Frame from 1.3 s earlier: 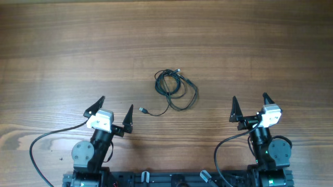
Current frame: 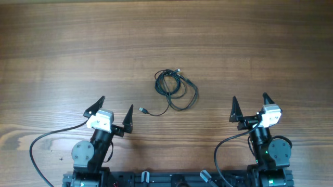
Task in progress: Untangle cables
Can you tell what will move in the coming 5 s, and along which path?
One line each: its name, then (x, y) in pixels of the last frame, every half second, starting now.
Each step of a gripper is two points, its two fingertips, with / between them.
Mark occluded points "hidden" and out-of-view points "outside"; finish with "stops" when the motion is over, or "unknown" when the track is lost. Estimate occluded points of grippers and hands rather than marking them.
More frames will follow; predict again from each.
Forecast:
short black cable: (176, 91) (176, 91) (176, 91) (176, 91) (176, 91) (176, 91) (176, 90) (173, 94) (170, 103) stops
robot's left gripper: (104, 97)/(131, 105) (104, 97)/(131, 105) (100, 100)/(127, 103) (96, 92)/(123, 92) (99, 97)/(125, 94) (125, 79)/(147, 75) (160, 87)/(170, 87) (161, 64)/(161, 64) (139, 81)/(150, 80) (153, 84)/(169, 83) (167, 88)/(176, 87)
robot's right gripper: (234, 97)/(262, 94) (234, 97)/(262, 94) (234, 97)/(262, 94) (234, 98)/(262, 94) (232, 97)/(260, 96) (221, 94)/(245, 93) (221, 94)/(245, 93) (211, 87)/(232, 86) (206, 88)/(225, 88) (214, 93)/(235, 94) (213, 89)/(233, 90)

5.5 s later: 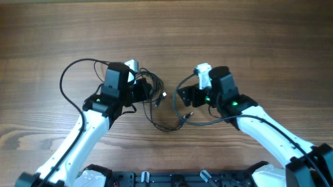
short black cable: (158, 100) (151, 103) (148, 105) (149, 106) (154, 110) (156, 111) (156, 111) stops
black USB cable: (150, 88) (150, 94) (150, 96) (150, 97) (155, 94) (157, 93) (158, 93) (161, 94) stops
long thin black cable: (145, 94) (145, 97) (145, 99) (146, 97) (150, 98) (152, 99) stops
robot's left gripper: (149, 86)/(149, 86) (160, 92)/(160, 92) (160, 92)/(160, 92) (149, 88)/(149, 88) (132, 91)/(137, 89) (148, 93)/(164, 88) (151, 99)/(162, 92) (173, 103)/(178, 100) (168, 112)/(177, 110) (185, 122)/(190, 123) (163, 107)/(171, 107)
robot's right gripper: (180, 92)/(196, 87) (163, 86)/(175, 83) (152, 101)/(160, 98) (164, 98)/(164, 98) (176, 92)/(176, 92) (167, 90)/(167, 90) (209, 81)/(209, 81) (217, 83)/(230, 90) (217, 84)/(231, 92) (207, 88)/(222, 95) (176, 92)/(186, 97)

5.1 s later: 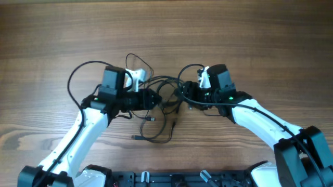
black USB cable: (161, 94) (159, 93) (157, 93) (159, 93) (160, 94) (160, 91) (159, 87) (153, 80) (147, 74) stops
long thin black cable: (153, 100) (153, 100) (153, 99) (160, 102) (167, 108) stops
robot's left gripper: (154, 100)/(163, 100) (132, 102)/(145, 98) (152, 93)/(167, 90) (148, 97)/(163, 94) (148, 86)/(162, 83) (164, 85)/(164, 85) (178, 72)/(178, 73) (130, 45)/(130, 45) stops
robot's right gripper: (174, 92)/(184, 99) (170, 92)/(170, 92) (162, 95)/(162, 95) (232, 78)/(241, 84) (200, 82)/(210, 84) (199, 83)/(209, 84) (189, 87)/(198, 87) (180, 92)/(191, 90) (169, 79)/(178, 75) (170, 79)/(175, 77) (169, 78)/(175, 75)

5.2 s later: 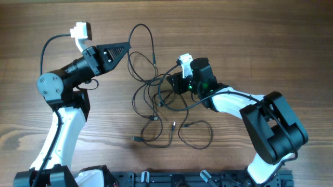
short black cable: (156, 113) (154, 109) (157, 111) (157, 111) (157, 110) (156, 110) (156, 110) (156, 110) (156, 110) (161, 99) (166, 88)
black USB cable: (146, 74) (148, 79) (158, 94) (158, 97) (157, 97) (156, 95) (156, 95) (155, 95) (155, 95) (156, 91) (158, 87)
robot's left gripper: (129, 45)/(129, 45) (139, 56)/(139, 56) (156, 98)/(166, 95) (134, 109)/(147, 105) (138, 108)/(141, 107) (138, 109)/(141, 108) (137, 96)/(146, 94) (109, 111)/(125, 102) (110, 113)/(126, 104) (113, 110)/(129, 101) (146, 82)/(157, 76)
robot's right gripper: (168, 78)/(174, 76) (172, 79)/(172, 79) (190, 67)/(192, 67) (188, 105)/(197, 105) (179, 104)/(181, 104) (173, 94)/(173, 94) (179, 72)/(186, 68) (172, 89)/(183, 87) (170, 84)/(177, 82) (172, 87)/(172, 87) (176, 59)/(176, 59)

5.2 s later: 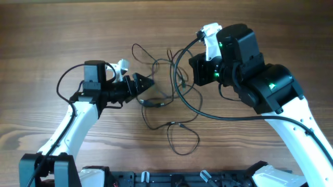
short black cable: (169, 83) (170, 83) (171, 83) (172, 82) (174, 83) (211, 71) (248, 59) (272, 61) (276, 82) (278, 98) (277, 99)
black USB cable: (159, 85) (160, 86) (160, 87) (160, 88) (160, 91) (163, 89) (165, 86) stops
robot's left gripper: (144, 90)/(154, 83) (162, 81)/(165, 80) (172, 80)/(176, 78) (145, 76)/(147, 72) (153, 93)/(157, 87) (139, 96)/(147, 89) (147, 98)/(156, 91) (147, 100)/(156, 93) stops
robot's right gripper: (191, 61)/(191, 61) (187, 62)/(187, 62) (184, 65)/(185, 64) (195, 58)/(195, 58) (181, 65)/(181, 65) (214, 40)/(214, 40) (212, 5)/(213, 5) outside (298, 64)/(318, 85) (261, 70)/(283, 82) (296, 122)/(307, 146)

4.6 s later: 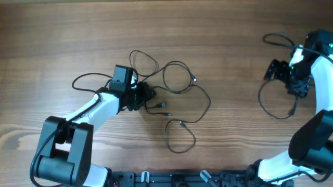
short black cable: (278, 98) (277, 100) (277, 101) (284, 98) (290, 94) (294, 92) stops
black USB cable: (166, 85) (166, 85) (166, 85) (162, 85) (159, 85) (157, 86) (157, 86) (157, 86) (155, 92) (151, 100) (147, 106)
long thin black cable: (173, 102) (173, 102) (172, 102) (170, 103) (168, 103) (166, 103) (166, 103) (166, 103) (166, 95) (164, 81) (163, 70)
robot's left gripper: (147, 100)/(156, 94) (147, 101)/(156, 94) (147, 101)/(156, 94) (145, 100)/(153, 93) (124, 103)/(133, 94) stops
robot's right gripper: (264, 78)/(288, 90) (302, 122)/(308, 148) (265, 78)/(276, 96) (268, 49)/(292, 58) (176, 82)/(196, 82) (165, 84)/(184, 93) (165, 81)/(179, 89) (173, 88)/(174, 88) (190, 78)/(190, 78) (173, 37)/(174, 37) (194, 20)/(195, 20)

